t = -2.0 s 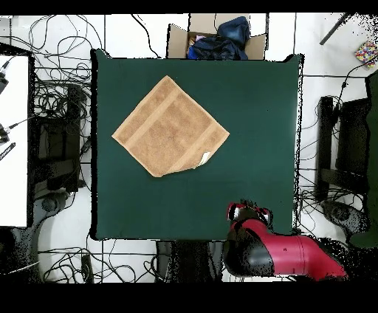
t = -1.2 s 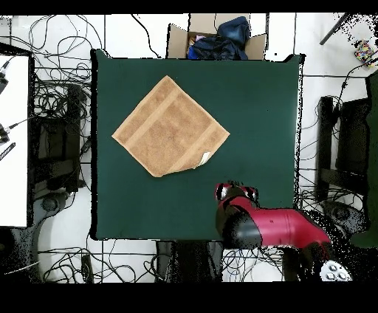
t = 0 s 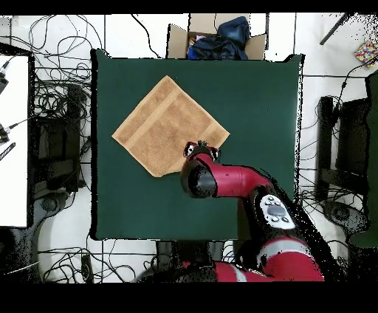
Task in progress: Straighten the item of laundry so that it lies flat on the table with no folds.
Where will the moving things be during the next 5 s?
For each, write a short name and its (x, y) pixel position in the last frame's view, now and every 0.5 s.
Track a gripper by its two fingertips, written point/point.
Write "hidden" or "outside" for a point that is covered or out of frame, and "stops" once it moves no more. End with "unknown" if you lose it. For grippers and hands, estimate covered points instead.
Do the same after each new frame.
tan towel: (170, 129) (170, 129) (170, 129) (170, 128) (170, 127) (174, 115) (177, 102) stops
gripper: (200, 140)/(200, 140) (180, 128)/(190, 130) (170, 122)/(180, 125) (172, 121)/(178, 123) (175, 121)/(175, 121) (178, 105)/(178, 105) (180, 90)/(180, 90) (173, 88)/(182, 92) (174, 111)/(183, 115) (175, 120)/(184, 125) (178, 126)/(186, 130)

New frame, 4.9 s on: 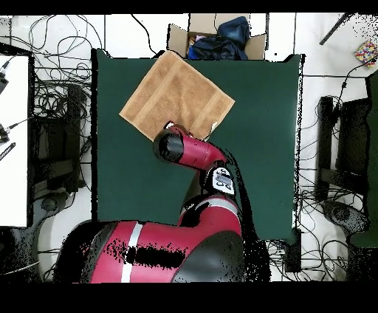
tan towel: (176, 103) (176, 103) (178, 110) (182, 120) (185, 125) (186, 127) (188, 132) stops
gripper: (178, 126)/(186, 131) (178, 126)/(186, 131) (179, 132)/(187, 137) (184, 142)/(192, 147) (188, 147)/(196, 152) (189, 149)/(198, 154) (196, 160)/(205, 165) (191, 158)/(200, 163) (191, 151)/(200, 155) (190, 147)/(199, 151) (190, 147)/(199, 152)

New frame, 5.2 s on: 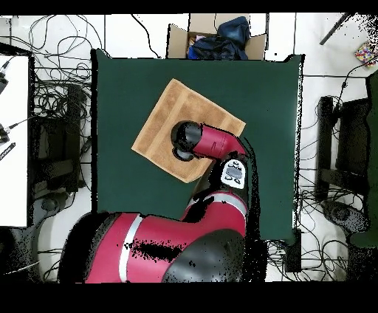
tan towel: (188, 132) (188, 132) (188, 132) (188, 135) (189, 145) (189, 154) stops
gripper: (190, 147)/(199, 152) (190, 148)/(199, 153) (190, 148)/(199, 153) (191, 150)/(200, 154) (192, 164)/(200, 168) (192, 173)/(201, 178) (192, 172)/(201, 177) (190, 173)/(199, 177) (182, 194)/(190, 199) (180, 198)/(188, 203) (163, 194)/(171, 199)

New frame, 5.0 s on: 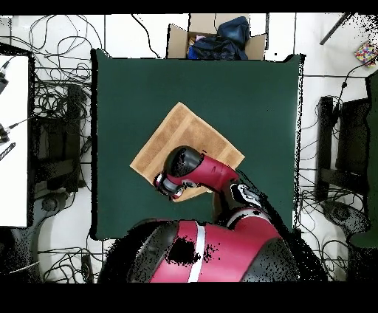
tan towel: (187, 154) (187, 155) (187, 155) (187, 155) (187, 155) (188, 152) (190, 145) (194, 137) (197, 136) stops
gripper: (160, 193)/(168, 198) (145, 181)/(154, 186) (144, 177)/(153, 181) (144, 177)/(153, 180) (144, 174)/(153, 178) (145, 170)/(154, 174) (149, 150)/(158, 153) (153, 124)/(163, 127) (159, 117)/(169, 120) (155, 114)/(165, 117) (148, 109)/(159, 112)

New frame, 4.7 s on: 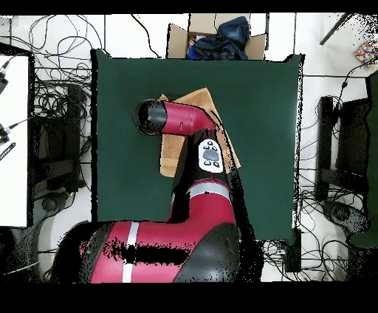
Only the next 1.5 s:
gripper: (153, 111)/(162, 114) (149, 110)/(159, 112) (155, 104)/(166, 105) (167, 104)/(177, 105)

